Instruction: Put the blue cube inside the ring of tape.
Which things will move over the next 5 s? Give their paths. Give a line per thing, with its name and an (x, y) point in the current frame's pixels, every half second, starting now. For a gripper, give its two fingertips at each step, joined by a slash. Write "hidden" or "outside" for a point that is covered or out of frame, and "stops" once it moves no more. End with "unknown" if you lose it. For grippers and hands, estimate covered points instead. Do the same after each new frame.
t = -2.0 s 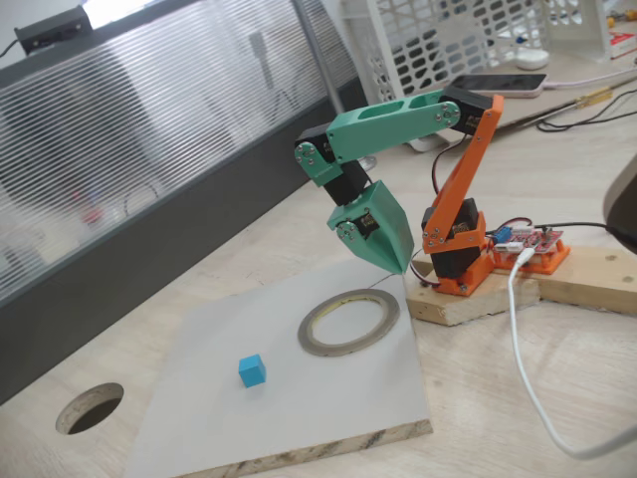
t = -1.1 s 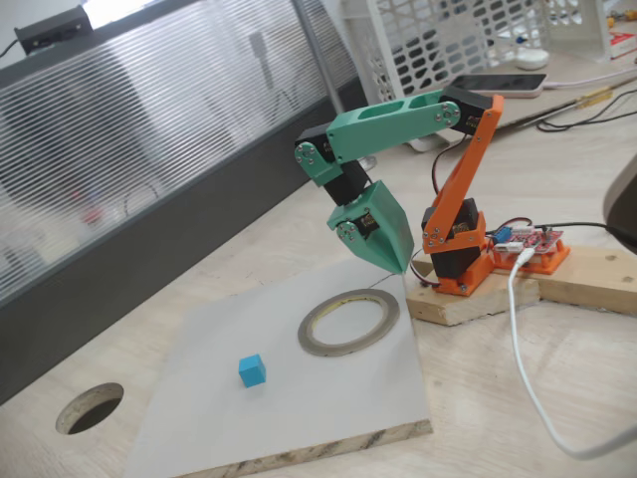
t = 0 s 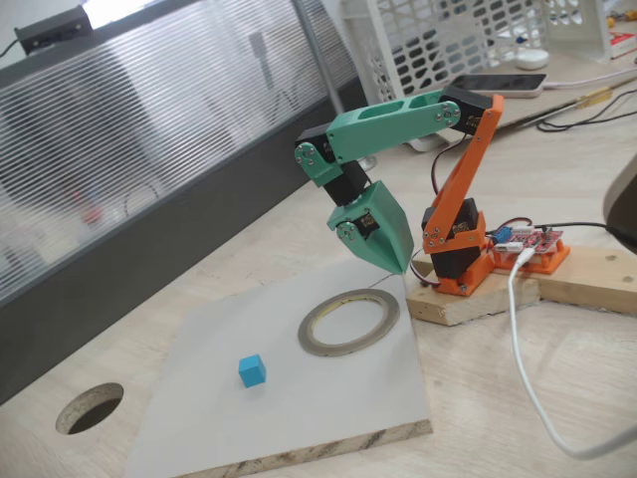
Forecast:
green robot gripper: (400, 274)/(403, 273) (400, 274)/(403, 273) (400, 274)/(403, 273) (361, 256)/(364, 255) (357, 267)/(360, 266) (356, 285)/(360, 284) (326, 310)/(330, 309) (305, 338)/(309, 336) (255, 348)/(259, 346) (215, 356)/(219, 355) (217, 358)/(221, 357)

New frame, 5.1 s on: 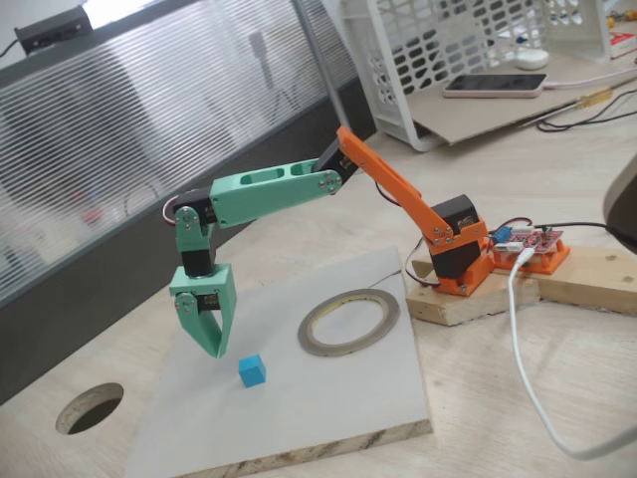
green robot gripper: (217, 358)/(221, 357) (232, 357)/(236, 356) (217, 384)/(222, 382) (221, 375)/(226, 373) (230, 357)/(234, 356) (230, 357)/(234, 356) (228, 358)/(239, 354) (225, 359)/(248, 351) (222, 361)/(257, 348) (228, 371)/(266, 351) (230, 375)/(269, 354)

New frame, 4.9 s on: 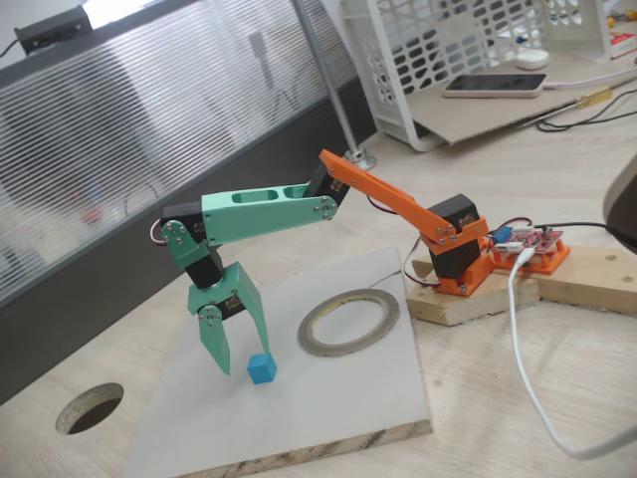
green robot gripper: (229, 375)/(269, 355) (233, 374)/(271, 352) (233, 374)/(271, 352) (233, 374)/(271, 352) (233, 374)/(271, 352) (234, 375)/(272, 353) (243, 383)/(281, 361) (244, 399)/(283, 377) (244, 399)/(283, 377) (252, 396)/(283, 377) (264, 389)/(283, 374)

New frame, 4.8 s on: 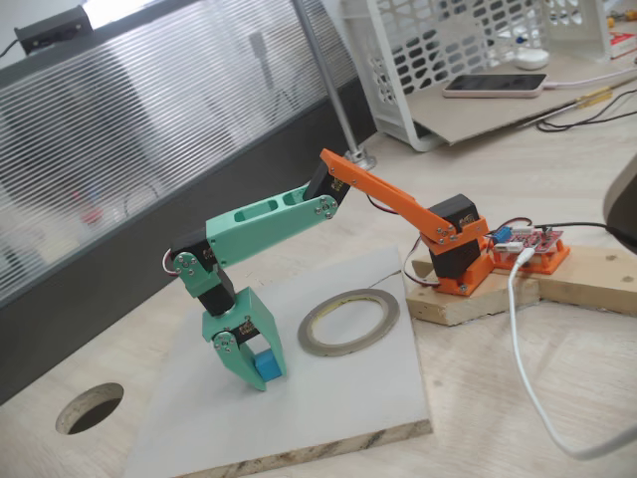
blue cube: (267, 365) (263, 360) (251, 312) (246, 278) (268, 265) (309, 266) (341, 282) (353, 293) (350, 299) (347, 304) (347, 304)
green robot gripper: (265, 390)/(285, 376) (263, 386)/(282, 370) (245, 335)/(266, 325) (235, 298)/(257, 293) (257, 286)/(277, 281) (299, 287)/(320, 281) (331, 303)/(352, 297) (343, 314)/(364, 308) (340, 320)/(363, 314) (338, 326)/(361, 320) (338, 326)/(361, 320)

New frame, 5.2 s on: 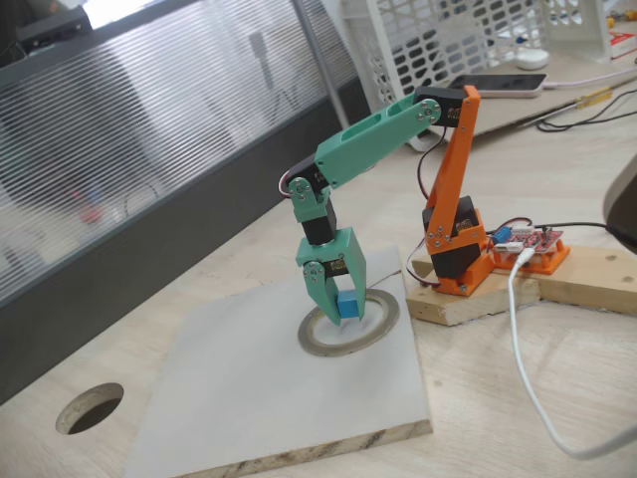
blue cube: (347, 304) (347, 304) (347, 304) (345, 308) (343, 310) (343, 310) (343, 310) (341, 310) stops
green robot gripper: (338, 326)/(361, 320) (338, 326)/(361, 320) (338, 326)/(361, 320) (324, 327)/(360, 320) (315, 328)/(359, 320) (312, 330)/(358, 320) (313, 329)/(359, 320) (290, 309)/(336, 304) (275, 278)/(321, 276) (322, 275)/(367, 266) (364, 271)/(397, 259)

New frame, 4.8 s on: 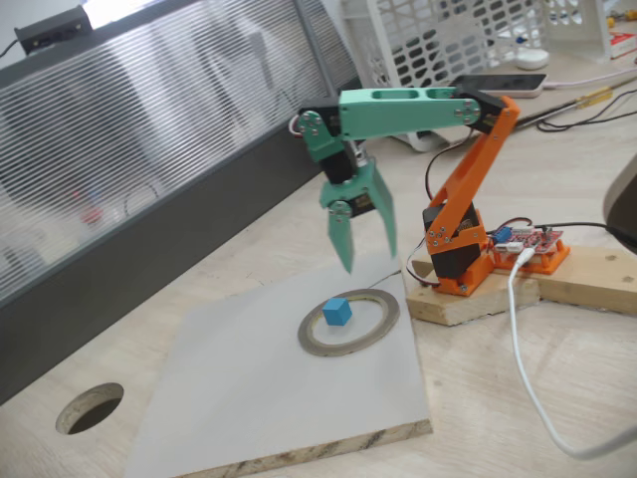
green robot gripper: (350, 274)/(394, 259) (384, 267)/(401, 260) (386, 265)/(390, 263) (386, 265)/(390, 263) (386, 265)/(390, 263) (386, 265)/(390, 263) (397, 270)/(401, 268) (398, 271)/(402, 269) (399, 271)/(403, 269) stops

